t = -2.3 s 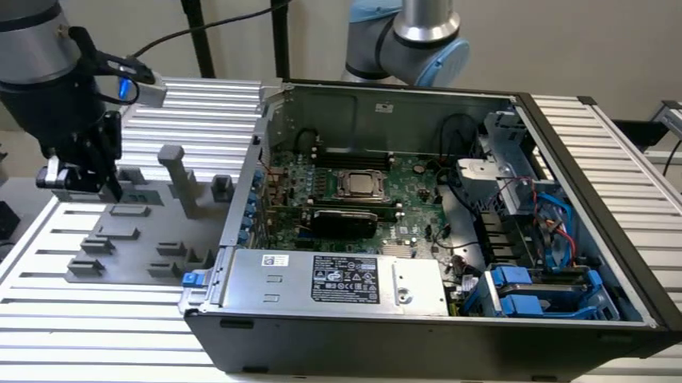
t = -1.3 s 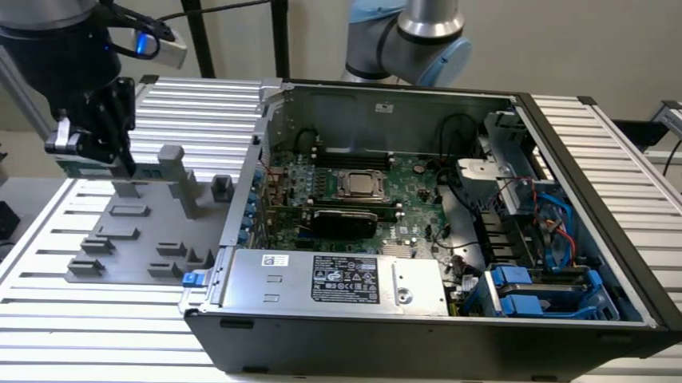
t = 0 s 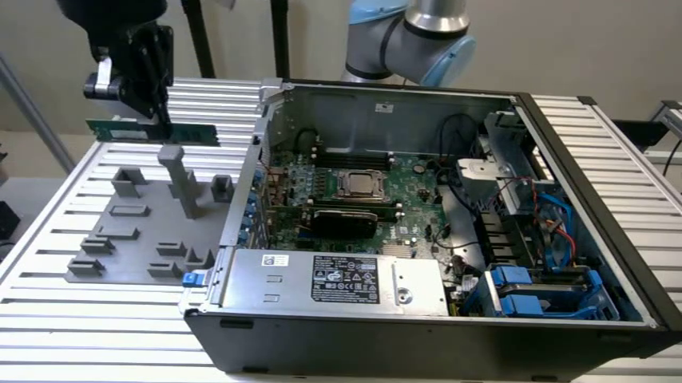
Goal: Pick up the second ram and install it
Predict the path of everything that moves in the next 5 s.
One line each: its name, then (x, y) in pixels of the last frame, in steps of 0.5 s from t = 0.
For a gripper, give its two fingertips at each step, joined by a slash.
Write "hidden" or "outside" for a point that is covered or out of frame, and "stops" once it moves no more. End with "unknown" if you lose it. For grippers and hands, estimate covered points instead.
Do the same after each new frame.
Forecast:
green RAM stick: (153, 133) (175, 131) (197, 129) (218, 127) (240, 125) (262, 125) (284, 126) (306, 127) (324, 127) (341, 128) (352, 128)
black robot gripper: (159, 138)/(163, 132) (181, 136)/(184, 130) (202, 134)/(206, 129) (224, 133)/(227, 127) (246, 131)/(248, 125) (268, 130)/(270, 124) (290, 130)/(291, 125) (312, 131)/(312, 126) (330, 132)/(330, 126) (347, 132)/(346, 127) (359, 132)/(358, 127)

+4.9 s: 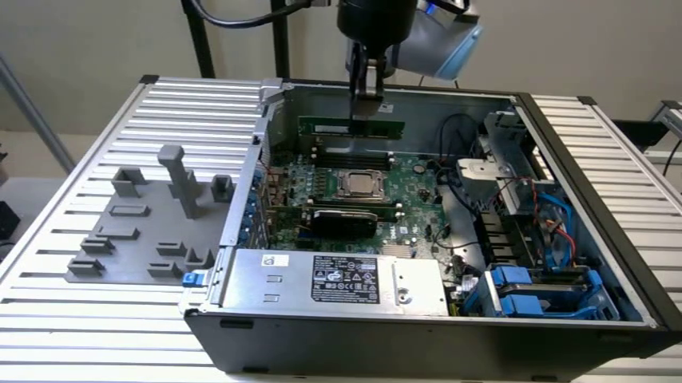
green RAM stick: (351, 128) (357, 131) (362, 134) (364, 136) (365, 137) (365, 137) (365, 137) (365, 138) (365, 141) (364, 145) (363, 149)
black robot gripper: (358, 132)/(357, 127) (363, 135)/(362, 129) (368, 138)/(367, 132) (371, 140)/(369, 134) (372, 140)/(371, 135) (372, 140)/(371, 135) (372, 140)/(371, 135) (372, 141)/(371, 136) (371, 145)/(370, 140) (370, 149)/(369, 144) (370, 153)/(369, 148)

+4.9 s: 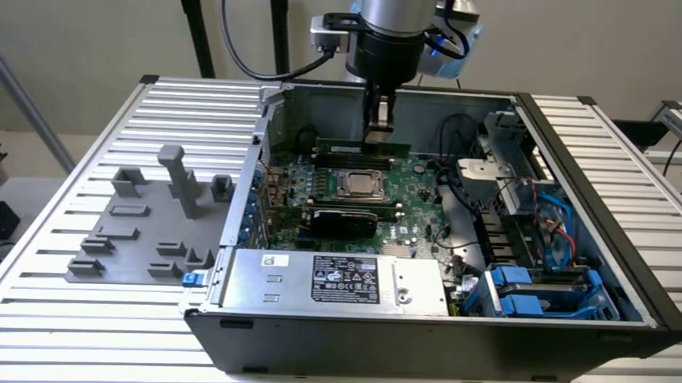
green RAM stick: (363, 148) (362, 153) (362, 159) (361, 164) (360, 169) (359, 174) (359, 178) (358, 183) (357, 187) (356, 192) (356, 194)
black robot gripper: (370, 152)/(369, 147) (369, 157)/(368, 152) (368, 162)/(367, 157) (367, 167)/(366, 162) (366, 172)/(365, 167) (365, 177)/(365, 171) (364, 181)/(364, 176) (363, 186)/(363, 181) (362, 190)/(362, 185) (361, 194)/(361, 190) (361, 197)/(361, 193)

